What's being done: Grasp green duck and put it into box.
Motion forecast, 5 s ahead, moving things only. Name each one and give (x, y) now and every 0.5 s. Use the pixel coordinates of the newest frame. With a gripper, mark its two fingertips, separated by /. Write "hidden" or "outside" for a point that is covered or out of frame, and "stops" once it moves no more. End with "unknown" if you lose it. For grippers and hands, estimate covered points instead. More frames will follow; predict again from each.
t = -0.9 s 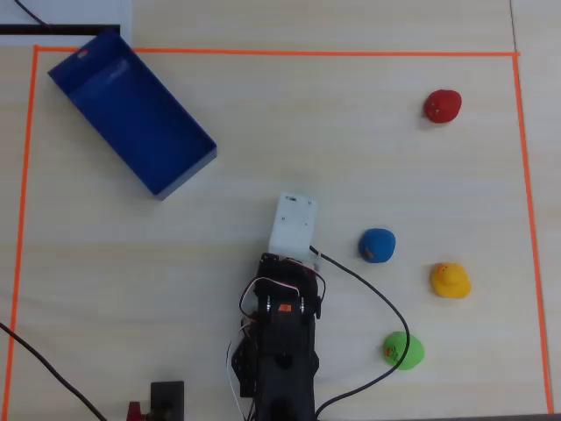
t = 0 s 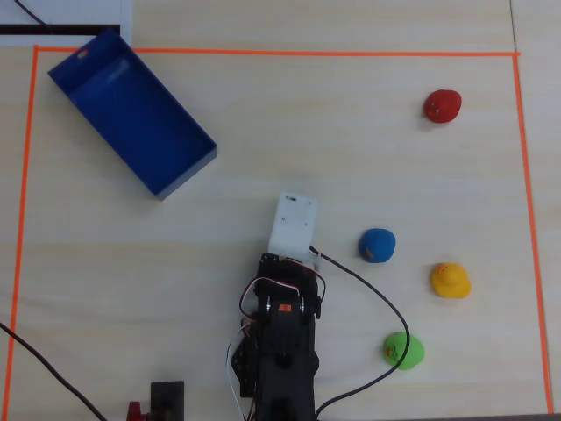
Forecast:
gripper: (284, 261)/(277, 260) (284, 261)/(277, 260) (284, 261)/(277, 260) (284, 261)/(277, 260) (284, 261)/(280, 260) (331, 212)/(313, 202) (452, 191)/(428, 169) (521, 281)/(492, 253) (485, 340)/(455, 310) (457, 358)/(431, 328) (430, 365)/(407, 335)

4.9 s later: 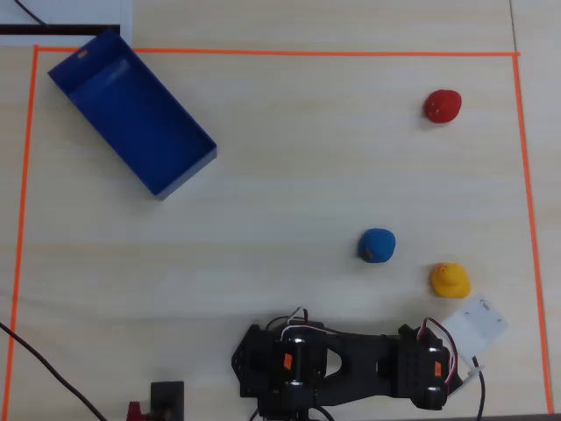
gripper: (431, 363)/(408, 334) (424, 366)/(402, 336) (417, 369)/(395, 340) (400, 366)/(395, 360) (412, 268)/(408, 262) (219, 171)/(214, 167) (136, 133)/(130, 131) (171, 113)/(141, 100) (218, 140)/(218, 140) (265, 213)/(265, 213) (272, 259)/(272, 259)

